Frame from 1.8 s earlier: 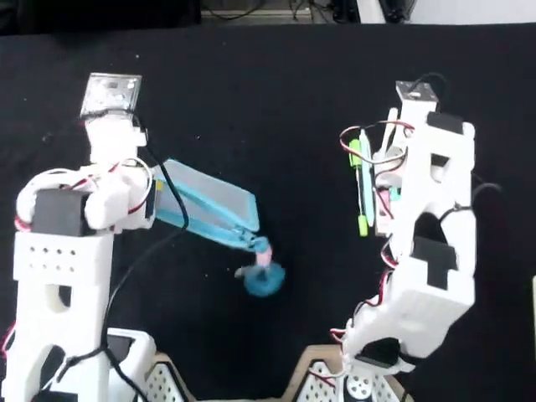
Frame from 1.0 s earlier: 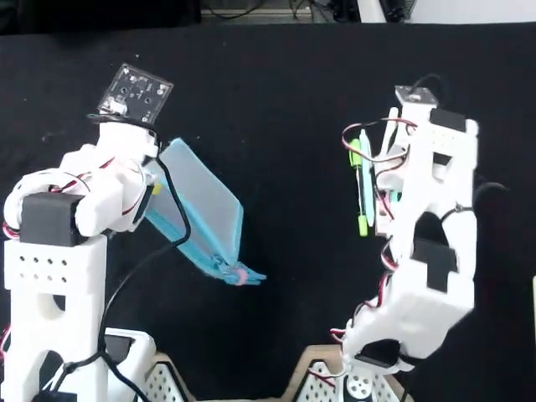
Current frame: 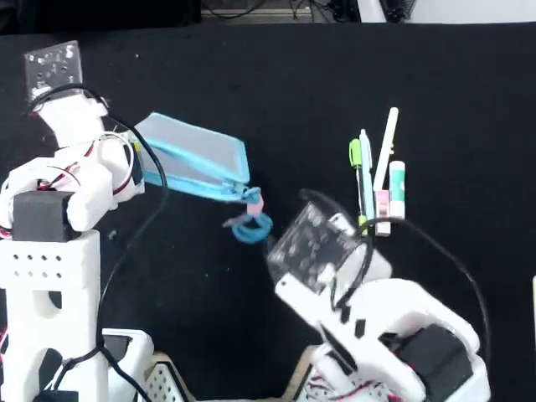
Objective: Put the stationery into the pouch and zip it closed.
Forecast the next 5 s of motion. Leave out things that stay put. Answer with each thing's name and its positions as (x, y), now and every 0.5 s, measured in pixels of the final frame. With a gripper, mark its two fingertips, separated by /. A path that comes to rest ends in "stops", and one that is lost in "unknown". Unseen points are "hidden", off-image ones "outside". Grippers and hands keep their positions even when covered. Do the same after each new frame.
blue mesh zipper pouch: (191, 157) (191, 179) (195, 192) (213, 193) (224, 197) (234, 202) (228, 190) (218, 195) (209, 173) (204, 156) (205, 152)
left gripper: (137, 157)/(140, 149) (137, 170)/(140, 163) (141, 186)/(143, 178) (157, 202)/(159, 194) (170, 204)/(172, 197) (183, 207)/(185, 199) (173, 203)/(176, 196) (162, 198)/(163, 190) (156, 193)/(156, 185) (156, 193)/(155, 185) (163, 196)/(162, 188)
right gripper: (267, 238)/(301, 193) (227, 241)/(268, 180) (224, 227)/(252, 177) (249, 209)/(260, 197) (259, 208)/(269, 198) (270, 207)/(277, 199) (265, 201)/(272, 193) (275, 208)/(299, 182) (330, 176)/(364, 167) (353, 166)/(392, 166) (382, 173)/(415, 178)

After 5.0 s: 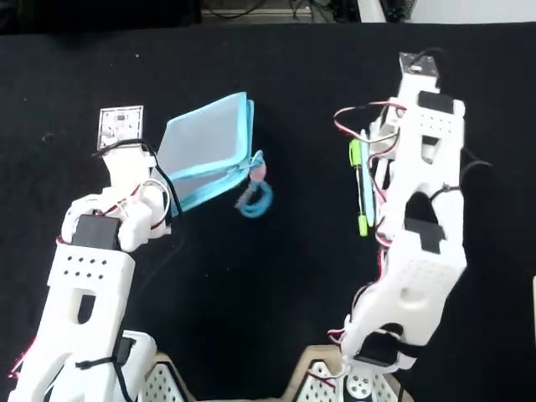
blue mesh zipper pouch: (205, 152) (205, 152) (205, 152) (205, 151) (206, 150) (206, 150) (206, 150) (206, 150) (206, 150) (207, 153) (207, 164)
green and white glue stick: hidden hidden (408, 193) hidden hidden hidden hidden hidden (482, 241) (421, 211) (339, 170)
left gripper: (163, 196)/(162, 188) (163, 196)/(162, 188) (163, 196)/(162, 188) (164, 196)/(162, 189) (165, 197)/(163, 189) (165, 197)/(163, 189) (165, 197)/(163, 189) (165, 197)/(163, 189) (165, 197)/(163, 189) (163, 194)/(162, 187) (153, 181)/(153, 173)
right gripper: (382, 173)/(415, 178) (388, 183)/(416, 188) (398, 188)/(417, 193) (431, 204)/(448, 210) (471, 223)/(487, 231) (483, 232)/(498, 241) (473, 234)/(488, 244) (470, 233)/(485, 242) (477, 226)/(494, 234) (412, 195)/(435, 198) (317, 165)/(351, 154)

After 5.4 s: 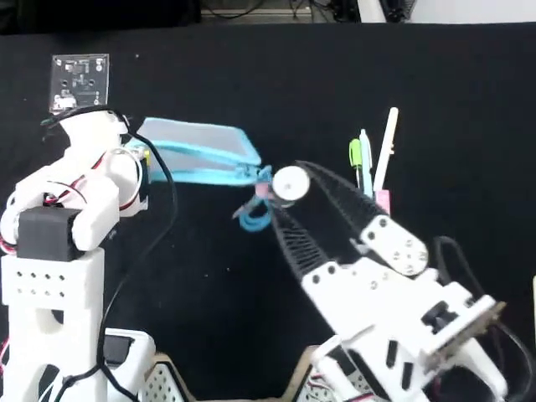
blue mesh zipper pouch: (195, 152) (198, 161) (201, 171) (205, 175) (208, 175) stops
green and white glue stick: (290, 185) (253, 188) (216, 191) (203, 187) (205, 179) (207, 173) hidden hidden hidden hidden hidden
left gripper: (142, 162)/(143, 155) (145, 169)/(146, 162) (147, 176)/(148, 169) (151, 180)/(151, 173) (154, 182)/(155, 174) (157, 183)/(157, 175) stops
right gripper: (267, 198)/(297, 162) (232, 198)/(258, 168) (197, 198)/(219, 173) (185, 192)/(205, 170) (188, 181)/(207, 162) (202, 171)/(226, 151) (233, 160)/(268, 137) (264, 149)/(310, 124) (294, 149)/(339, 129) (322, 157)/(359, 148) (344, 163)/(372, 162)

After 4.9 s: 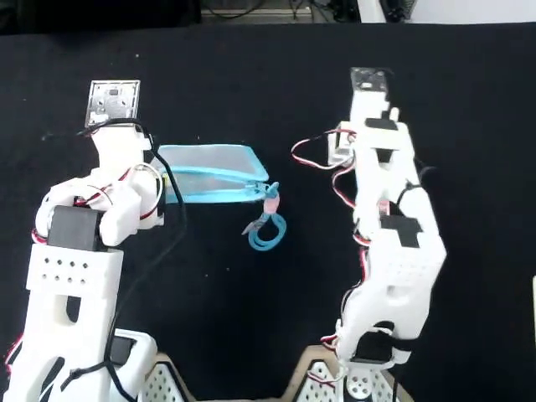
green pen: hidden hidden (355, 189) hidden hidden (333, 224) (332, 226) (341, 203) (307, 165) (274, 164) (245, 173)
right gripper: (345, 163)/(374, 162) (340, 162)/(364, 159) (337, 166)/(355, 161) (335, 172)/(349, 166) (328, 183)/(340, 178) (319, 195)/(331, 191) (318, 195)/(330, 191) (325, 168)/(339, 164) (287, 147)/(310, 139) (254, 154)/(277, 144) (226, 168)/(245, 155)

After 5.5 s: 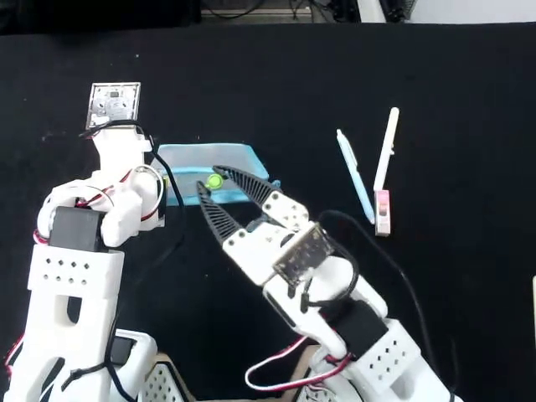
right gripper: (198, 182)/(214, 167) (232, 180)/(271, 151) (304, 159)/(349, 146) (338, 152)/(372, 153) (327, 157)/(362, 158) (319, 162)/(355, 157) (328, 162)/(360, 159) (328, 165)/(360, 162) (330, 164)/(359, 162) (332, 161)/(353, 158) (329, 161)/(343, 157)

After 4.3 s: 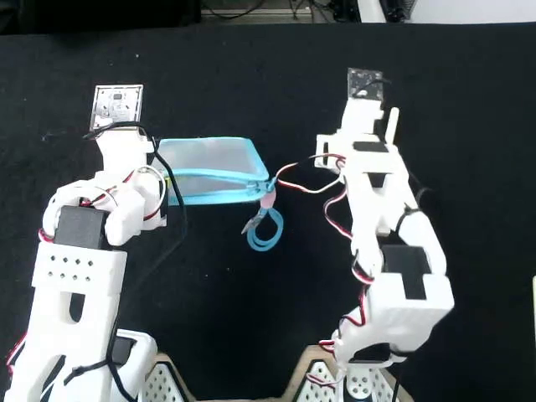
light blue pen: hidden hidden (336, 178) (339, 205) (337, 234) (325, 260) (328, 260) (335, 245) (333, 205) (298, 175) (268, 171)
right gripper: (332, 162)/(358, 159) (331, 161)/(347, 157) (327, 161)/(338, 157) (326, 183)/(337, 179) (325, 207)/(339, 202) (317, 216)/(337, 212) (314, 222)/(329, 218) (319, 211)/(331, 207) (318, 180)/(335, 174) (281, 167)/(302, 156) (252, 166)/(271, 152)

